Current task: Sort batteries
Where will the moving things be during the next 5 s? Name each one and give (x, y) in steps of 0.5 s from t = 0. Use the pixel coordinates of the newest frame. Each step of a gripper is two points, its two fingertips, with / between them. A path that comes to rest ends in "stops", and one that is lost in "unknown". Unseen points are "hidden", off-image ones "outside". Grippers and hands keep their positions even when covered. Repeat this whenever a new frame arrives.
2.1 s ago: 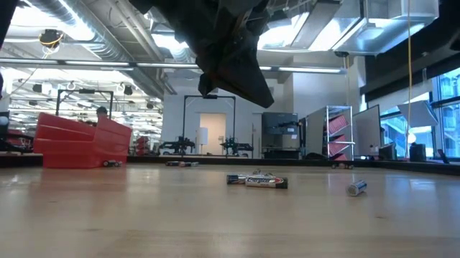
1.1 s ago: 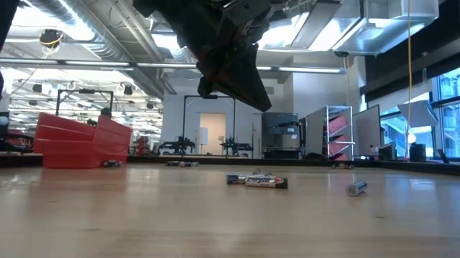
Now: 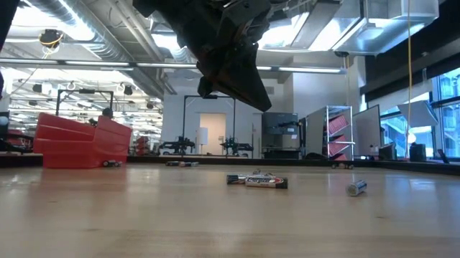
robot's left gripper: (266, 108)/(267, 108) (266, 108)/(267, 108) (266, 108)/(267, 108) (296, 87)/(297, 86) (235, 146)/(249, 140) (238, 158)/(254, 152) (253, 153)/(268, 152) (242, 174)/(259, 175) (231, 185)/(241, 188) (240, 181)/(252, 184) (252, 180)/(265, 178)
robot's right gripper: outside outside outside outside (354, 18)/(358, 29) (338, 35)/(343, 44) (336, 32)/(342, 41) (341, 30)/(346, 41) (344, 31)/(348, 42) (349, 31)/(353, 43) (356, 29)/(359, 42)

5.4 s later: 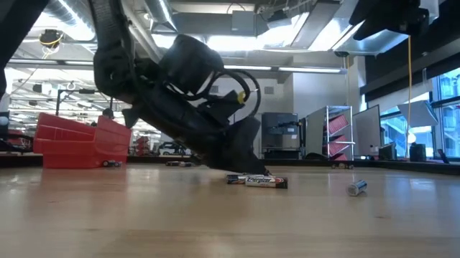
red plastic bin: (82, 142) (82, 142) (82, 142) (82, 142) (82, 142) (82, 142) (82, 142) (85, 141) (89, 141) stops
silver and black battery: (261, 173) (259, 173) (243, 162) (233, 100) (148, 93) (109, 100) (103, 114) hidden hidden hidden hidden
dark cylindrical battery: (109, 163) (109, 163) (109, 163) (109, 163) (109, 163) (109, 163) (109, 163) (110, 163) (123, 163) (137, 164) (147, 164)
thin dark battery: (118, 164) (118, 164) (118, 164) (118, 164) (118, 164) (118, 164) (118, 164) (118, 164) (130, 164) (145, 164) (156, 165)
robot's left gripper: (252, 189)/(258, 190) (250, 199)/(251, 199) (251, 162)/(253, 162) (235, 99)/(236, 98) (148, 76)/(149, 76) (95, 116)/(96, 117) (100, 117)/(101, 118) (98, 141)/(98, 142) (102, 152)/(102, 152) (107, 148)/(107, 149) (109, 148)/(108, 148)
robot's right gripper: (354, 27)/(358, 40) (350, 21)/(355, 36) (346, 22)/(351, 36) (341, 24)/(345, 36) (338, 24)/(341, 35) (340, 24)/(342, 35) (334, 16)/(337, 28) (328, 6)/(331, 20) stops

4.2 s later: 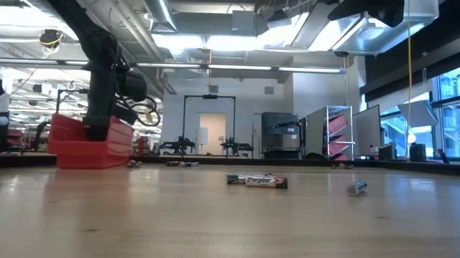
dark cylindrical battery: (132, 163) (141, 164) (151, 164) (157, 164) stops
thin dark battery: (138, 164) (149, 164) (161, 165) (168, 165) stops
robot's left gripper: (97, 154)/(97, 154) (110, 143)/(110, 143) (106, 154)/(106, 154) (105, 160)/(103, 160) (105, 151)/(101, 152) (127, 105)/(129, 106) (197, 56)/(198, 50) (226, 121)/(234, 117) (208, 143)/(219, 142) (191, 163)/(204, 163) (193, 169)/(196, 169)
robot's right gripper: (328, 7)/(331, 21) (327, 7)/(331, 21) (325, 7)/(330, 21) (325, 7)/(329, 20) (324, 6)/(329, 20) (327, 6)/(331, 20) (333, 15)/(337, 28) (333, 15)/(337, 27) (337, 14)/(340, 28) stops

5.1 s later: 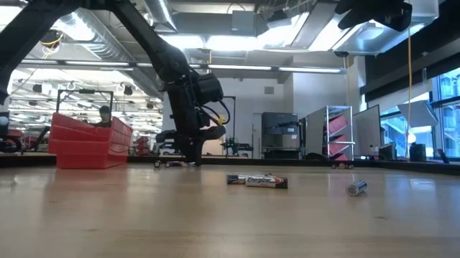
red plastic bin: (90, 142) (90, 142) (90, 142) (90, 142) (90, 142) (89, 142) (87, 142) (87, 141) (82, 142) stops
small grey battery: (193, 164) (198, 161) (203, 87) (158, 106) (112, 124) hidden hidden hidden hidden hidden hidden
robot's left gripper: (194, 170)/(195, 170) (202, 159)/(203, 158) (206, 87)/(206, 86) (139, 76)/(139, 76) (107, 121)/(107, 121) (96, 140)/(96, 140) (104, 147)/(103, 148) (100, 161)/(100, 161) (93, 153)/(90, 155) (119, 99)/(122, 98) (151, 48)/(153, 40)
robot's right gripper: (339, 16)/(342, 29) (340, 16)/(343, 29) (337, 16)/(341, 29) (331, 18)/(334, 29) (332, 17)/(336, 29) (329, 10)/(332, 23) (327, 7)/(331, 21) (324, 1)/(328, 16) (324, 2)/(328, 16) (348, 9)/(342, 22) (382, 99)/(362, 107)

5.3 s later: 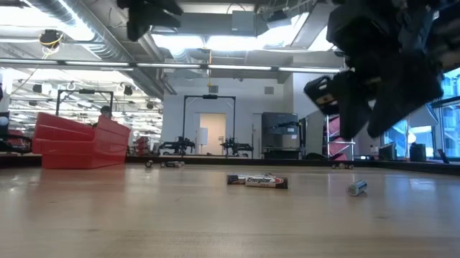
silver Energizer battery: (357, 188) (357, 188) (357, 188) (353, 187) (343, 186) (319, 133) (275, 59) (249, 52) (246, 51) (245, 50) (242, 49)
robot's left gripper: (181, 26)/(182, 17) (197, 35)/(201, 23) (196, 36)/(201, 24) (194, 40)/(200, 29) (194, 41)/(199, 30) (196, 52)/(200, 43) (216, 27)/(215, 8) (235, 48)/(237, 42) (244, 60)/(246, 57) (249, 50)/(249, 49) (246, 51)/(247, 50)
robot's right gripper: (376, 140)/(350, 143) (410, 175)/(374, 177) (404, 177)/(348, 175) (390, 199)/(347, 197) (370, 227)/(364, 226) (313, 130)/(311, 131) (277, 40)/(277, 42) (251, 51)/(252, 53) (249, 49)/(250, 51) (249, 46)/(250, 49) (239, 34)/(245, 50)

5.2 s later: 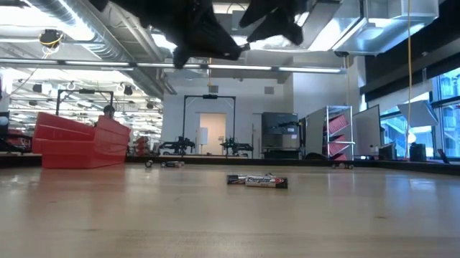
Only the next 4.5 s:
silver Energizer battery: (241, 49) (181, 64) (122, 80) (89, 110) (83, 135) (85, 138) hidden hidden hidden hidden
robot's left gripper: (239, 57)/(240, 55) (148, 59)/(148, 58) (110, 68)/(110, 68) (89, 114)/(88, 114) (77, 138)/(76, 138) (89, 142)/(89, 142) (84, 154)/(83, 155) (79, 160)/(77, 160) (79, 136)/(75, 136) (108, 96)/(112, 95)
robot's right gripper: (243, 27)/(249, 42) (278, 1)/(283, 10) (276, 9)/(281, 17) outside/(281, 8) outside/(283, 1) outside/(283, 3) outside/(283, 3) outside/(283, 3) outside/(284, 3) (284, 2)/(284, 15)

